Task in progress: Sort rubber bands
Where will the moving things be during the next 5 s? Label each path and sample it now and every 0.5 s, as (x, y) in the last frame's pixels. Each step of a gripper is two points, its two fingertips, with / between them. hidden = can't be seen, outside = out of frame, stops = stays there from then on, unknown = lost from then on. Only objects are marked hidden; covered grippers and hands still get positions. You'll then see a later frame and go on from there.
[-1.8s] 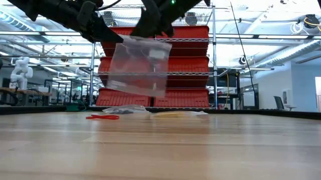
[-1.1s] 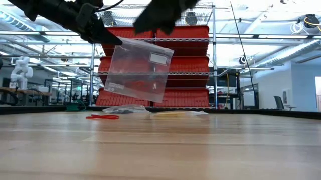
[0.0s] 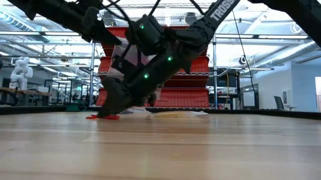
red rubber band: (103, 117) (107, 117) (123, 93) (134, 44) (131, 11) (144, 19) (146, 11) (153, 10) (149, 21) (140, 39) (137, 48)
robot's right gripper: (99, 112)/(112, 111) (112, 121)/(117, 121) (132, 112)/(132, 112) (139, 32)/(139, 32) outside (150, 3)/(150, 3) outside (157, 1)/(157, 1) (156, 8)/(156, 8) (150, 24)/(150, 24) (146, 35)/(146, 35)

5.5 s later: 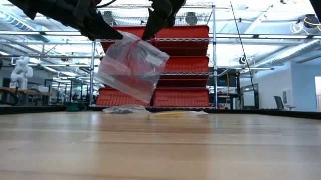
clear zip bag with white label: (132, 67) (135, 66) (140, 65) (139, 65) (138, 66) (139, 65) (140, 66) (140, 65) (142, 63) (144, 61) (145, 56)
red rubber band: (134, 56) (134, 53) (135, 51) (136, 52) (138, 52) (140, 56) (142, 58) (142, 57) (143, 55) (145, 54) (145, 54)
robot's right gripper: (144, 39)/(144, 39) (142, 36)/(142, 36) (140, 35)/(140, 35) (133, 45)/(134, 46) (130, 33)/(132, 37) (136, 25)/(139, 32) (173, 13)/(174, 19) (196, 49)/(196, 50) (187, 47)/(187, 47) (182, 34)/(183, 39) (173, 42)/(174, 46)

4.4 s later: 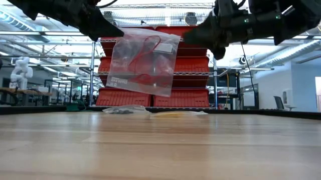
clear zip bag with white label: (143, 62) (145, 57) (147, 52) (143, 58) (135, 71) (138, 76) (135, 99) (136, 111) (136, 123) (162, 120) (177, 118)
red rubber band: (144, 53) (145, 54) (146, 54) (141, 64) (131, 80) (135, 93) (134, 111) (144, 116) (153, 122) (176, 119) (190, 120)
robot's left gripper: (123, 34)/(123, 34) (125, 35)/(125, 35) (128, 22)/(128, 22) (125, 31)/(125, 31) (121, 40)/(121, 40) (120, 46)/(120, 45) (114, 66)/(108, 62) (121, 63)/(109, 54) (80, 66)/(76, 63) (59, 71)/(58, 71) (61, 77)/(61, 76)
robot's right gripper: (183, 38)/(184, 42) (176, 40)/(177, 45) (164, 31)/(164, 31) (167, 40)/(167, 40) (185, 27)/(185, 27) (191, 27)/(191, 27) (191, 26)/(191, 26) (191, 57)/(191, 57) (142, 96)/(142, 96) (142, 121)/(142, 121) (177, 88)/(177, 88)

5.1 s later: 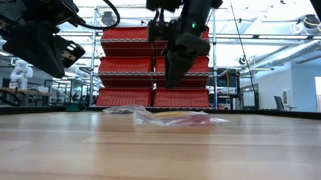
clear zip bag with white label: (178, 118) (176, 118) (193, 120) (203, 122) (203, 122) (202, 122) (165, 120) (118, 118) (78, 115) (92, 117) (99, 118)
red rubber band: (192, 120) (191, 118) (209, 122) (221, 123) (221, 123) (222, 123) (166, 121) (95, 118) (76, 117) (109, 119) (119, 120)
robot's left gripper: (61, 77)/(61, 76) (59, 75)/(59, 75) (61, 75)/(61, 75) (54, 79)/(54, 79) (56, 78)/(56, 78) (49, 80)/(49, 80) (41, 77)/(41, 77) (51, 74)/(51, 73) (53, 81)/(53, 80) (58, 129)/(57, 129) (105, 85)/(105, 84)
robot's right gripper: (170, 87)/(170, 87) (176, 120)/(176, 120) (203, 113)/(203, 113) (177, 104)/(177, 104) (215, 113)/(215, 113) (235, 100)/(235, 100) (278, 137)/(278, 137) (148, 85)/(148, 85) (137, 77)/(137, 77) (162, 93)/(162, 93) (157, 86)/(157, 86)

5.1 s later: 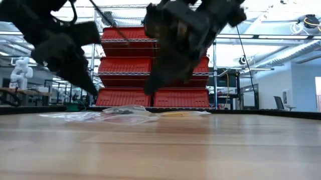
clear zip bag with white label: (99, 118) (98, 118) (99, 117) (100, 117) (100, 116) (101, 117) (102, 117) (120, 112) (133, 117) stops
red rubber band: (119, 120) (115, 120) (109, 118) (108, 117) (107, 117) (105, 117) (98, 117) (103, 114) (110, 118) (113, 118) (115, 118)
robot's left gripper: (100, 92)/(100, 93) (83, 110)/(83, 110) (72, 112)/(72, 112) (85, 101)/(85, 101) (89, 100)/(89, 100) (108, 102)/(108, 102) (108, 114)/(108, 114) (99, 118)/(99, 118) (96, 117)/(96, 117) (116, 109)/(116, 108) (114, 110)/(115, 108)
robot's right gripper: (147, 88)/(147, 88) (151, 120)/(151, 120) (152, 118)/(152, 118) (169, 106)/(169, 106) (143, 89)/(143, 89) (120, 108)/(120, 108) (130, 121)/(130, 121) (154, 122)/(154, 122) (184, 99)/(184, 99) (157, 96)/(158, 96) (147, 113)/(153, 116)

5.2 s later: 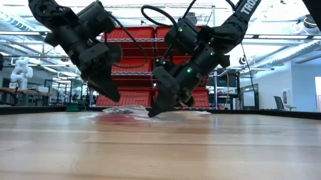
clear zip bag with white label: (133, 117) (145, 97) (155, 81) (157, 82) (157, 83) (157, 82) (156, 82) (150, 84) (142, 85) (151, 83) (154, 82)
red rubber band: (116, 118) (130, 106) (142, 97) (146, 100) (147, 100) (147, 100) (144, 100) (135, 100) (124, 100) (136, 102) (140, 102)
robot's left gripper: (117, 103)/(117, 101) (122, 80)/(123, 75) (130, 63)/(129, 56) (133, 57)/(132, 54) stops
robot's right gripper: (149, 115)/(153, 116) (151, 91)/(151, 91) (157, 50)/(157, 50) (158, 52)/(158, 52) (158, 51)/(159, 52) (142, 34)/(147, 40) (135, 42)/(138, 46) (136, 44)/(137, 44) (144, 56)/(144, 57) (142, 43)/(144, 47) (137, 41)/(140, 46)

